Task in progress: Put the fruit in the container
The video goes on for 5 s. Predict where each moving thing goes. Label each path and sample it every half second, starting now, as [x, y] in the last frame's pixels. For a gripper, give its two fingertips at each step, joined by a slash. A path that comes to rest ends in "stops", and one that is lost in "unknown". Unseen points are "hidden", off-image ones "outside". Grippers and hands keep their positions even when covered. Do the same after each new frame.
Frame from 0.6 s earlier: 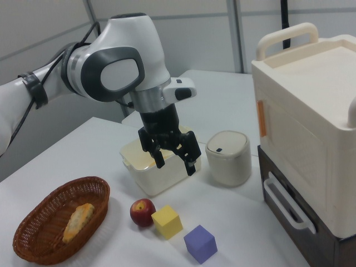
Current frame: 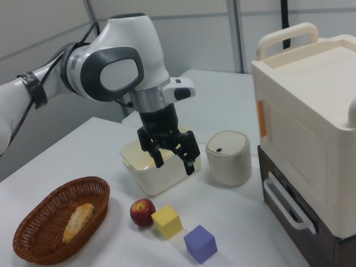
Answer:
red apple: [143, 212] [143, 212] [143, 212] [143, 212] [143, 212] [142, 213] [141, 213] [139, 199] [137, 176] hidden hidden
gripper: [190, 173]/[162, 167] [188, 174]/[160, 168] [176, 178]/[147, 175] [159, 191]/[132, 190] [154, 203]/[128, 204] [157, 206]/[131, 208] [153, 210]/[128, 211] [149, 212]/[128, 212] [144, 180]/[123, 180] [147, 155]/[129, 150] [149, 160]/[134, 153]

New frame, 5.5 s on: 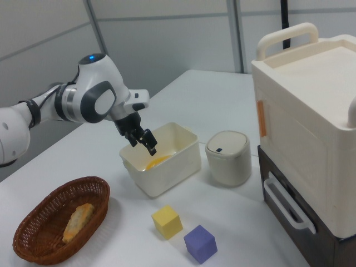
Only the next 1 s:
gripper: [154, 154]/[137, 146] [158, 159]/[136, 154] [176, 168]/[151, 163]

